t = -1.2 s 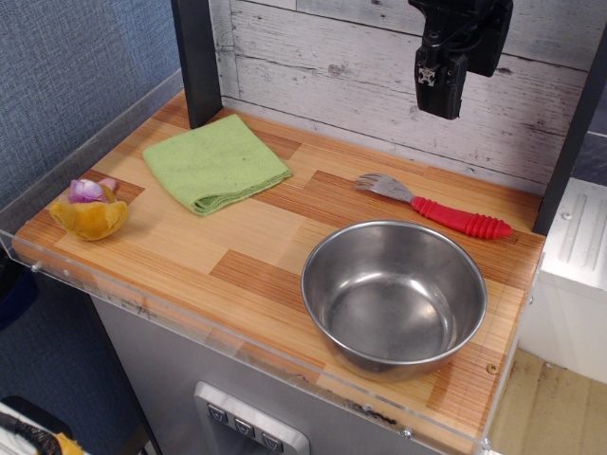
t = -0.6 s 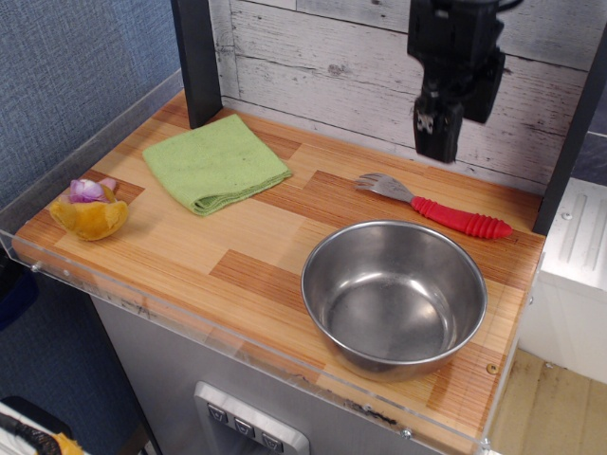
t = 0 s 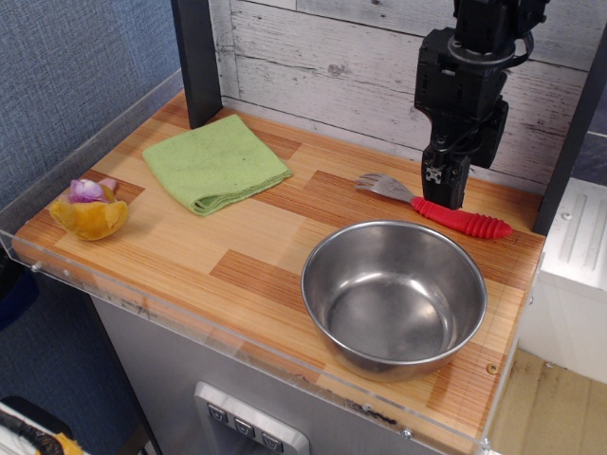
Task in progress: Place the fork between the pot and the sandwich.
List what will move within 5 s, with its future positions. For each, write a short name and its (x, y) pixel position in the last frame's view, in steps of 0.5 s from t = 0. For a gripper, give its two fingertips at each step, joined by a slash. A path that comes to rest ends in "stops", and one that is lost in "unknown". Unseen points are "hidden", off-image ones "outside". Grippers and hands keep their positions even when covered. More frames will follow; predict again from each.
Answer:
fork with red handle: (434, 208) (434, 208) (434, 208) (434, 208) (433, 209) (448, 193) (462, 177) (424, 128) (354, 102) (237, 114) (224, 159)
black robot gripper: (444, 205)/(480, 165) (430, 222)/(463, 184) (424, 238)/(453, 208) (431, 232)/(453, 210) (432, 232)/(451, 211) (446, 214)/(466, 193) (461, 195)/(482, 175) (423, 148)/(444, 127) (352, 123)/(375, 101) (231, 134)/(256, 109) (219, 178)/(243, 154)

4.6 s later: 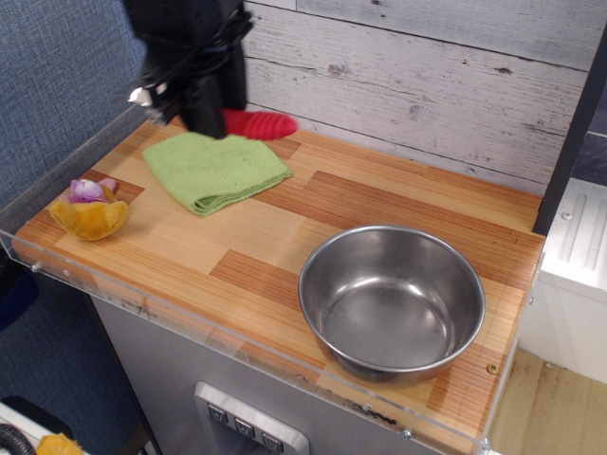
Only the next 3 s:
fork with red handle: (213, 117) (227, 170) (240, 223) (248, 251) (252, 261) stops
black robot gripper: (207, 136)/(232, 111) (222, 188)/(246, 165) (238, 241)/(259, 220) (245, 273)/(267, 246) (246, 290)/(272, 254) (237, 279)/(268, 231) (235, 232)/(270, 179)

